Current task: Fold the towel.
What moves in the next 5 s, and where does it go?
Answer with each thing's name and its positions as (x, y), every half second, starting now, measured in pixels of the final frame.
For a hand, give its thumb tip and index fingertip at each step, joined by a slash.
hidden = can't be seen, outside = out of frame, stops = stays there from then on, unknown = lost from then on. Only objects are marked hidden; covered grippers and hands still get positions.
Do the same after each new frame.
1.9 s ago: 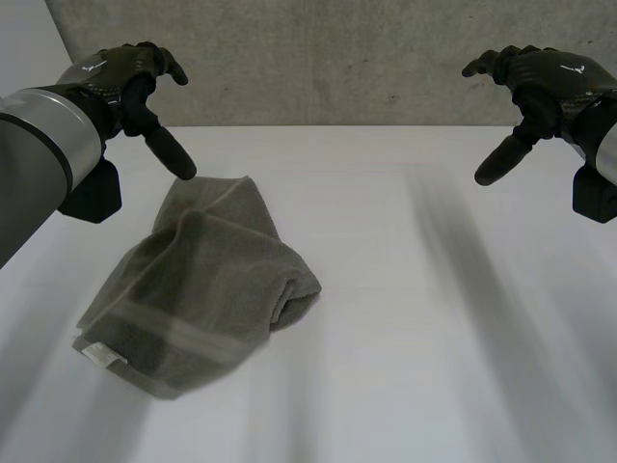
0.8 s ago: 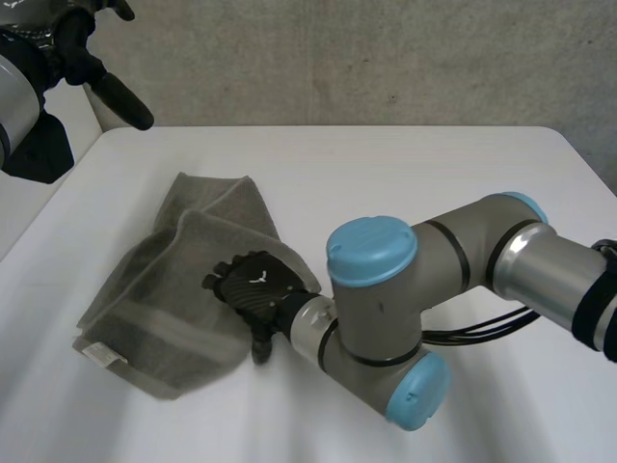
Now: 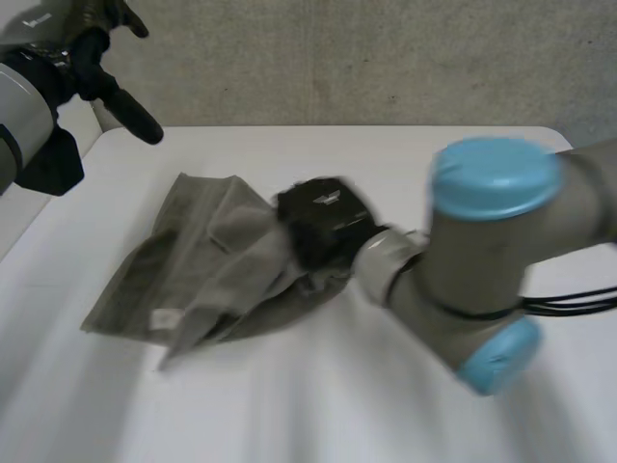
grey towel: (212, 270) (357, 280) (364, 285) (371, 289) (378, 294) (378, 295) (378, 295) (381, 291) (388, 279) (396, 268) (394, 269)
left robot hand: (156, 138)/(144, 34) (228, 293)/(244, 216) (249, 321)/(269, 242) (271, 348)/(294, 268) (292, 375)/(319, 293) (291, 376)/(318, 294) (290, 377)/(316, 295) (292, 373)/(317, 291) (298, 362)/(321, 279) (303, 350)/(325, 268) (302, 352)/(323, 268)
right robot hand: (305, 264)/(282, 224) (518, 279)/(507, 208) (481, 308)/(461, 247) (444, 337)/(416, 286) (407, 366)/(370, 324) (403, 369)/(363, 329) (399, 372)/(356, 333) (405, 355)/(361, 319) (423, 309)/(383, 278) (442, 263)/(404, 237) (431, 274)/(410, 252)

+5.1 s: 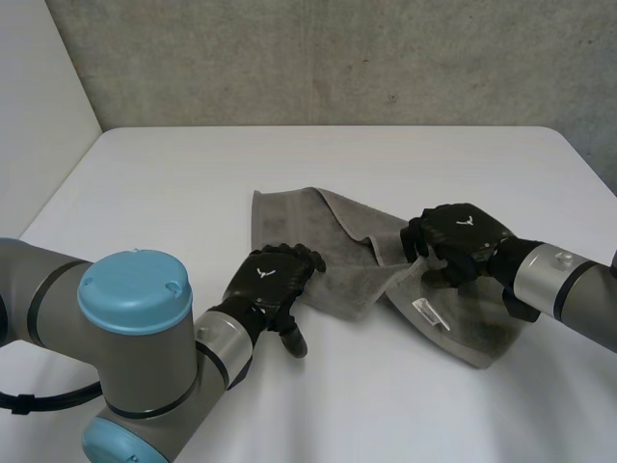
grey towel: (393, 270) (398, 264) (410, 249) (410, 253) (403, 249) (397, 246) (390, 243) (362, 265) (364, 279) (372, 294) (372, 294)
left robot hand: (301, 353)/(322, 269) (301, 354)/(322, 271) (300, 344)/(321, 259) (326, 332)/(351, 244) (305, 305)/(324, 238) (285, 278)/(297, 232) (264, 251)/(270, 226) (200, 323)/(202, 300) (212, 336)/(224, 308) (216, 344)/(228, 313) (214, 342)/(225, 312)
right robot hand: (427, 279)/(411, 258) (459, 246)/(435, 224) (533, 164)/(518, 136) (561, 200)/(551, 125) (543, 222)/(527, 161) (525, 245)/(503, 197) (507, 267)/(479, 233) (499, 331)/(469, 294) (488, 335)/(436, 267) (452, 316)/(390, 265) (422, 352)/(372, 324)

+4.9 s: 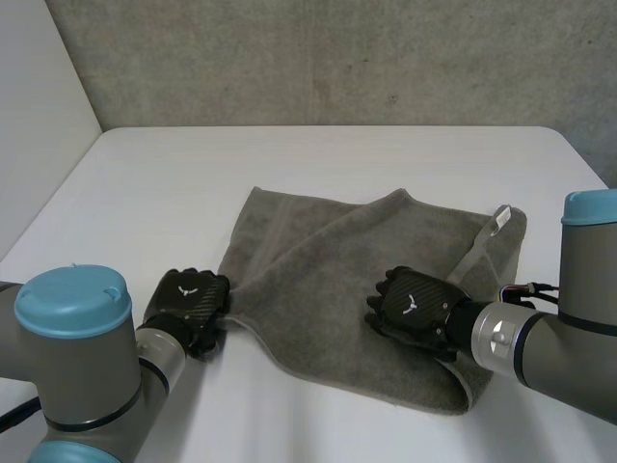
right robot hand: (424, 350)/(370, 320) (422, 354)/(385, 333) (445, 346)/(415, 324) (443, 351)/(408, 326) (439, 359)/(408, 338) (436, 367)/(408, 349) (436, 377)/(407, 360) (437, 383)/(409, 368) (448, 380)/(425, 363) (466, 334)/(445, 315) (488, 316)/(464, 289)

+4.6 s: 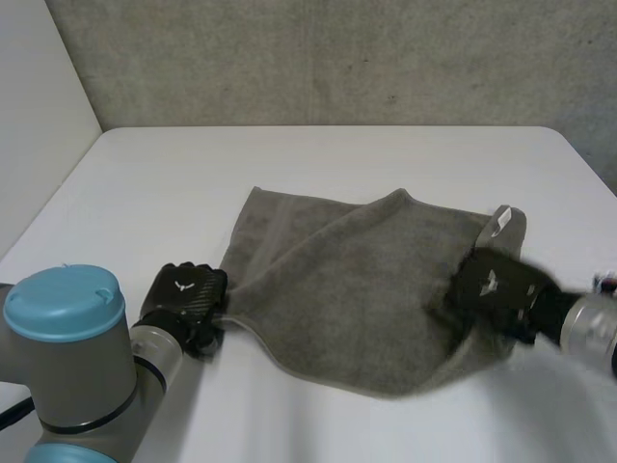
grey towel: (372, 290) (371, 281) (369, 273) (369, 266) (372, 264) (374, 261) (363, 266) (333, 206) (315, 211) (313, 289) (324, 86)
left robot hand: (213, 340)/(223, 308) (212, 337)/(222, 304) (211, 335)/(222, 301) (211, 331)/(222, 297) (214, 324)/(224, 291) (217, 316)/(226, 285) (182, 295)/(188, 268) (131, 168)/(138, 135) (135, 130)/(142, 97) (184, 199)/(190, 176) outside
right robot hand: (469, 323)/(449, 304) (492, 314)/(468, 286) (515, 305)/(486, 267) (529, 300)/(498, 258) (527, 299)/(499, 262) (525, 298)/(500, 265) (513, 309)/(488, 279) (545, 180)/(523, 147) (528, 144)/(505, 111) (461, 231)/(430, 203) outside

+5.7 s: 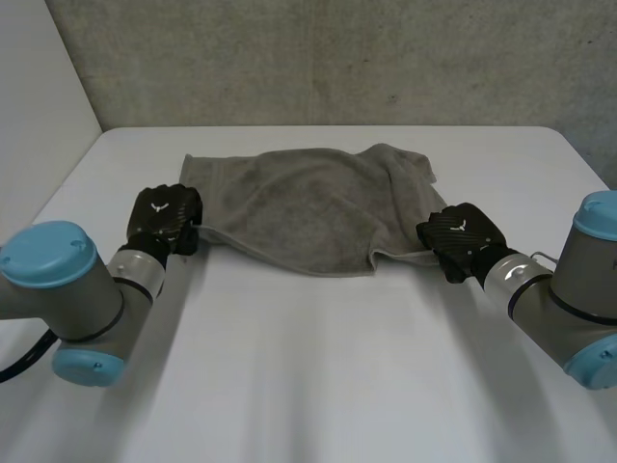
grey towel: (314, 209) (318, 212) (319, 213) (320, 214) (320, 214) (320, 214) (320, 214) (320, 214) (322, 215) (324, 215) (326, 217)
left robot hand: (192, 247)/(197, 222) (169, 236)/(174, 211) (167, 237)/(172, 212) (167, 239)/(173, 213) stops
right robot hand: (452, 277)/(424, 241) (462, 275)/(437, 237) (472, 297)/(445, 254) (469, 299)/(450, 258) (477, 283)/(457, 258) (475, 285)/(454, 259) (471, 284)/(454, 263) (472, 280)/(454, 263) (480, 275)/(459, 260) (490, 269)/(469, 257) (495, 269)/(472, 259)

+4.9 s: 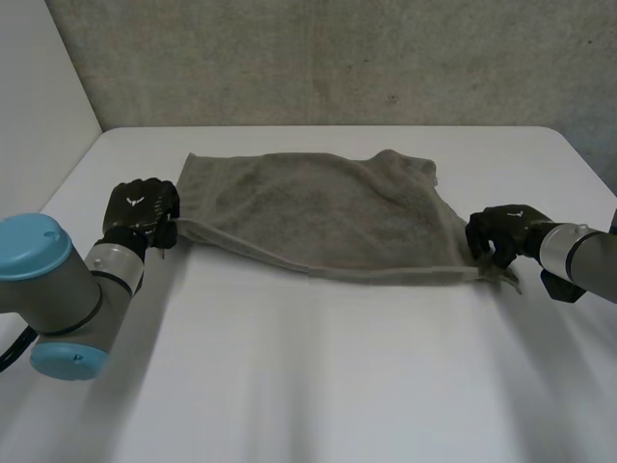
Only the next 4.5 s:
grey towel: (326, 216) (328, 219) (327, 218) (326, 202) (329, 143) (332, 84) (312, 58) (319, 178) (330, 197) (336, 213)
left robot hand: (171, 242)/(175, 216) (170, 242)/(175, 216) (169, 240)/(174, 214) (169, 237)/(174, 211) outside outside outside (154, 176)/(161, 150) (155, 186)/(162, 159) (174, 187)/(181, 162)
right robot hand: (498, 264)/(476, 255) (480, 286)/(459, 274) (471, 294)/(454, 276) (481, 283)/(460, 259) outside outside outside (496, 191)/(472, 162) (506, 201)/(484, 172) (484, 193)/(464, 165)

